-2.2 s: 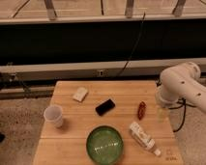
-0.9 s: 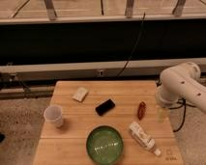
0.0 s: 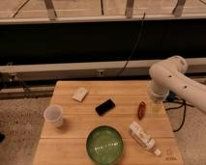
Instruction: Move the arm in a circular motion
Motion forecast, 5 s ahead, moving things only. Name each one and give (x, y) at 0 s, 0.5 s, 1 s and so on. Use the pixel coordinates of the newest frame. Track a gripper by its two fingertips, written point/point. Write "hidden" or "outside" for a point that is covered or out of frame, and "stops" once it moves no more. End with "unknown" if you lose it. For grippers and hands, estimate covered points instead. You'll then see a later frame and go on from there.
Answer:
robot's right gripper: (153, 114)/(147, 91) (147, 110)/(140, 88) (145, 112)/(138, 90) (144, 113)/(137, 91) (144, 112)/(135, 91) (142, 113)/(134, 91) (141, 112)/(131, 91) (140, 111)/(130, 90) (138, 111)/(128, 90) stops

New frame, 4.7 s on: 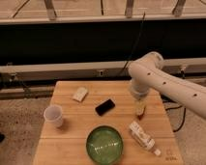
robot's right gripper: (138, 111)/(128, 90) (138, 111)/(127, 90) (140, 112)/(129, 91) (141, 112)/(129, 91) (142, 111)/(130, 91) (141, 110)/(128, 90) (139, 108)/(126, 89) (138, 107)/(124, 89) (135, 106)/(121, 88) (134, 107)/(119, 89) (134, 108)/(119, 90)

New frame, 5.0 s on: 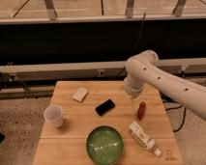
robot's right gripper: (134, 108)/(119, 90) (137, 109)/(121, 91) (136, 109)/(120, 92) (135, 110)/(118, 93) (139, 111)/(122, 94) (140, 112)/(122, 96) (140, 113)/(122, 96) (141, 114)/(122, 98) (140, 113)/(121, 98) (142, 113)/(122, 98) (142, 113)/(122, 98)

